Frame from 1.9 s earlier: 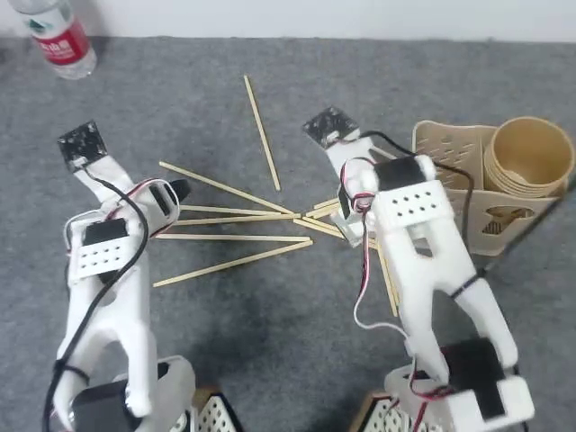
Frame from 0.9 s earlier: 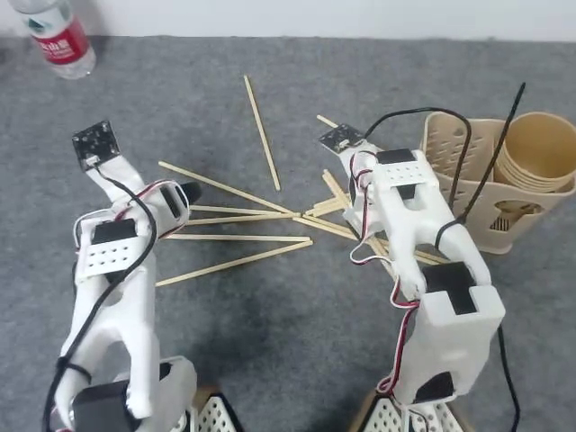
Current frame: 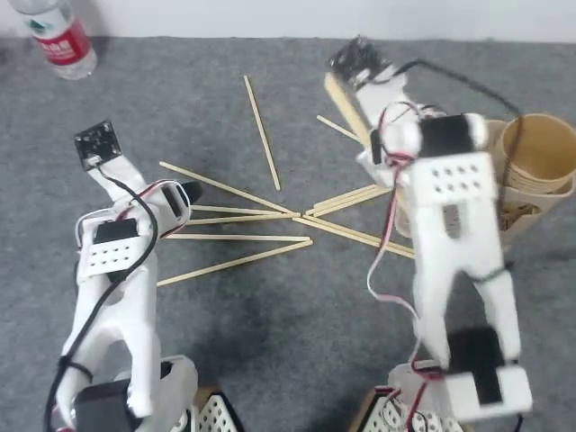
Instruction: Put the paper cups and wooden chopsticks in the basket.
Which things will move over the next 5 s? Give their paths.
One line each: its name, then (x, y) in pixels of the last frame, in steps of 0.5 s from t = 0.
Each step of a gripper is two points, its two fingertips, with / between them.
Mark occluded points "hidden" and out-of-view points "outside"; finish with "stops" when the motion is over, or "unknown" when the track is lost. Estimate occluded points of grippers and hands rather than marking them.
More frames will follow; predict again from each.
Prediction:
wooden chopstick: (367, 146) (408, 124) (449, 102) (451, 129) (444, 168) (441, 175) (439, 175) (438, 175) (438, 175) (438, 177) hidden
wooden chopstick: (372, 144) (413, 122) (454, 100) (466, 118) (472, 147) (466, 153) (456, 153) (451, 153) (451, 152) (453, 154) hidden
wooden chopstick: (370, 145) (370, 145) (370, 145) (370, 145) (370, 145) (370, 145) (370, 145) (370, 145) (367, 156) (334, 117) hidden
right gripper: (374, 162)/(383, 157) (408, 136)/(421, 132) (441, 110)/(459, 108) (421, 110)/(455, 105) (387, 117)/(442, 107) (370, 132)/(418, 117) (357, 150)/(392, 129) (357, 160)/(384, 139) (361, 162)/(370, 152) (332, 120)/(337, 114) (330, 63)/(340, 58)

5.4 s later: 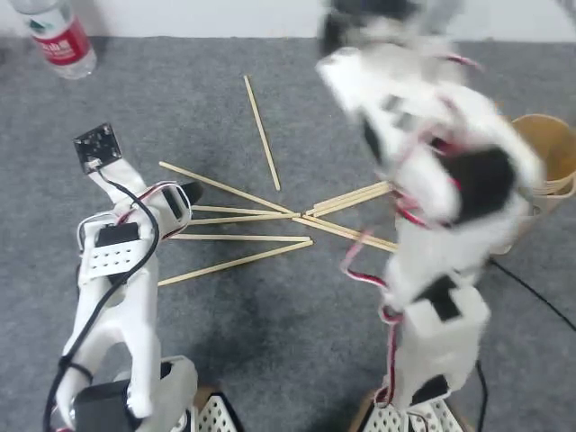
wooden chopstick: hidden (436, 179) (436, 179) (436, 179) (436, 179) (436, 176) (436, 175) (436, 168) (436, 160) stops
wooden chopstick: hidden (489, 70) (481, 74) (481, 80) (467, 85) hidden hidden (439, 158) stops
wooden chopstick: (377, 240) (377, 240) (377, 240) (377, 240) (377, 240) (377, 240) (377, 240) (377, 240) (377, 240) (363, 221) (348, 203)
left gripper: (193, 185)/(202, 188) (193, 186)/(203, 190) (197, 186)/(206, 189) (200, 185)/(209, 189) (201, 185)/(210, 189) (205, 186)/(213, 190) stops
right gripper: (337, 16)/(349, 13) (500, 19)/(515, 21) (482, 50)/(495, 51) (480, 54)/(493, 55) (463, 64)/(476, 64) (456, 95)/(509, 94) (389, 162)/(433, 140) (342, 225)/(367, 189) (351, 245)/(362, 223) (339, 223)/(347, 207) (326, 201)/(332, 191)

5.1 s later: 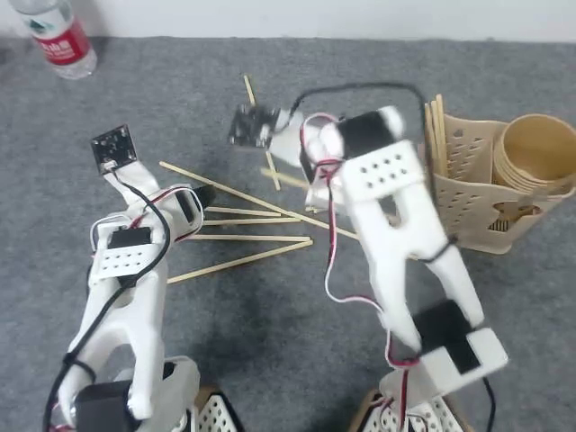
wooden chopstick: (346, 199) (424, 120) (460, 77) (461, 84) (451, 129) (438, 158) (438, 158) (438, 158) (438, 158) (438, 158) hidden
wooden chopstick: (364, 239) (364, 239) (364, 239) (364, 239) (364, 239) (364, 239) (364, 239) (365, 238) (361, 234) (331, 135) hidden
right gripper: (324, 196)/(328, 188) (415, 90)/(425, 87) (456, 44)/(470, 44) (456, 55)/(470, 55) (462, 69)/(504, 69) (429, 120)/(477, 115) (379, 184)/(405, 171) (339, 231)/(345, 221) (335, 226)/(339, 218) (315, 126)/(324, 119) (371, 108)/(403, 100)

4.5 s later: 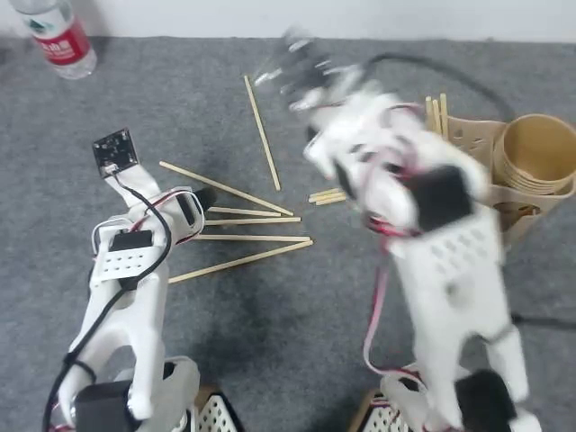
wooden chopstick: (331, 135) hidden hidden hidden (449, 154) (449, 154) (449, 154) (449, 154) hidden hidden (449, 154)
wooden chopstick: (376, 181) (376, 181) (376, 181) (376, 181) (376, 181) (376, 181) (376, 180) (372, 183) hidden hidden (494, 72)
wooden chopstick: (381, 189) (381, 189) (381, 189) (381, 189) (381, 189) (381, 189) (381, 186) (375, 188) hidden hidden (498, 74)
wooden chopstick: (375, 186) (375, 186) (375, 186) (375, 186) (375, 186) (375, 186) (375, 185) (369, 187) (345, 193) (320, 199) (311, 202)
right gripper: (315, 126)/(324, 119) (371, 108)/(403, 100) (426, 90)/(481, 82) (391, 128)/(441, 107) (336, 180)/(363, 149) (342, 198)/(349, 172) (344, 195)/(345, 184) (339, 195)/(340, 185) (337, 148)/(343, 139) (336, 100)/(346, 92) (427, 60)/(442, 58)

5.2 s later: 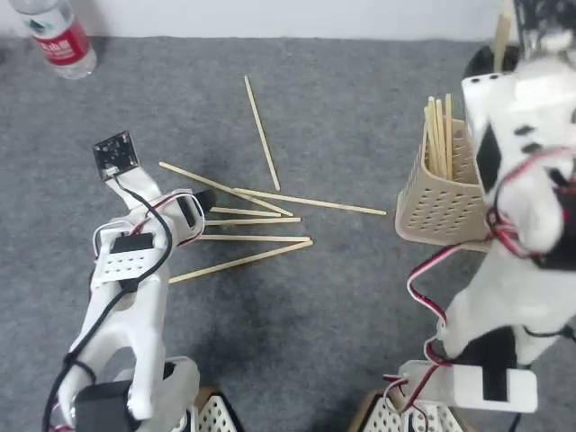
wooden chopstick: (494, 72) (471, 96) (447, 146) hidden (441, 156) (441, 156) (441, 156) hidden hidden hidden hidden
wooden chopstick: (498, 74) (467, 98) (448, 148) hidden (444, 157) (444, 157) (444, 157) hidden hidden hidden hidden
wooden chopstick: (311, 202) (311, 202) (311, 202) (311, 202) (311, 202) (302, 193) (312, 130) (436, 78) (443, 105) (447, 124) (445, 137)
left gripper: (207, 191)/(215, 194) (207, 191)/(215, 194) (207, 191)/(215, 194) (189, 187)/(197, 191) (177, 184)/(185, 188) (175, 184)/(183, 187) (175, 184)/(183, 187) (175, 184)/(183, 187) (175, 184)/(183, 187) (190, 174)/(207, 179) (216, 159)/(246, 165)
right gripper: (489, 47)/(506, 47) (472, 59)/(486, 60) (460, 67)/(510, 67) (336, 157)/(376, 131) (307, 202)/(321, 179) (300, 197)/(303, 189) (315, 133)/(321, 127) (429, 79)/(443, 78) (437, 91)/(472, 89) (444, 100)/(496, 99) (449, 143)/(504, 143)

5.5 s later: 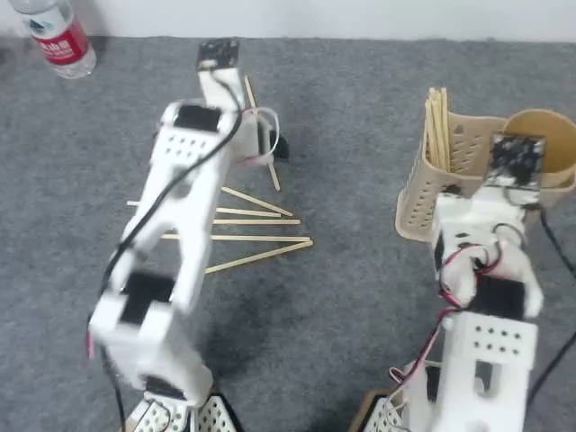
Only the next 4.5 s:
wooden chopstick: (262, 133) (261, 133) (260, 133) (267, 120) (287, 92) (326, 77) (341, 78) (356, 79) (397, 94) (481, 83)
left gripper: (241, 144)/(286, 151) (247, 143)/(280, 149) (253, 142)/(275, 146) (262, 129)/(268, 131) (286, 90)/(293, 92) (327, 70)/(335, 73) (333, 93)/(342, 96) (340, 115)/(349, 119) (384, 108)/(395, 113) (468, 95)/(478, 100)
right gripper: (453, 185)/(513, 187) (456, 194)/(515, 199) (459, 203)/(517, 212) (460, 204)/(517, 214) (465, 212)/(521, 223) (469, 228)/(521, 239) (463, 239)/(511, 248) (457, 249)/(501, 257) (454, 249)/(496, 258) (454, 249)/(496, 258)

